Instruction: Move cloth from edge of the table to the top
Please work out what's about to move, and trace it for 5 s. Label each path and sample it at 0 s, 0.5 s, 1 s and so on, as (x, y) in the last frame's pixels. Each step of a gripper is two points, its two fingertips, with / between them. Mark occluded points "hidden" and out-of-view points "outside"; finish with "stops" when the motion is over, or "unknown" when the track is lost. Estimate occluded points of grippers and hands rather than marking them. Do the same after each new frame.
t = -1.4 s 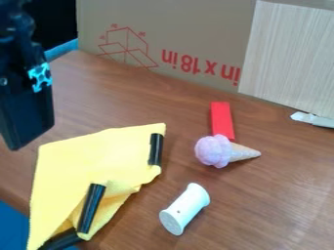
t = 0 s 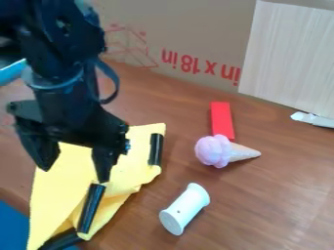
yellow cloth with black tape: (90, 178) (90, 178) (90, 178) (92, 176) (101, 155) (115, 134) (123, 122) (119, 132) (114, 146) (117, 142) (120, 139)
black robot gripper: (45, 170)/(103, 182) (54, 169)/(107, 178) (57, 172)/(108, 177) (64, 173)/(112, 176) (79, 151)/(125, 150) (96, 134)/(135, 128) (106, 123)/(141, 114) (102, 131)/(140, 123) (93, 146)/(136, 139) (98, 141)/(139, 135) (103, 136)/(142, 130)

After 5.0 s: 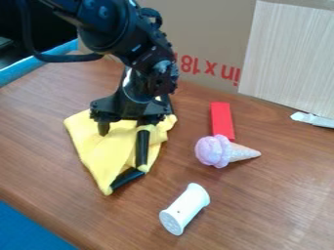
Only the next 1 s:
yellow cloth with black tape: (120, 139) (124, 132) (129, 126)
black robot gripper: (103, 136)/(142, 130) (108, 127)/(146, 120) (113, 118)/(150, 110)

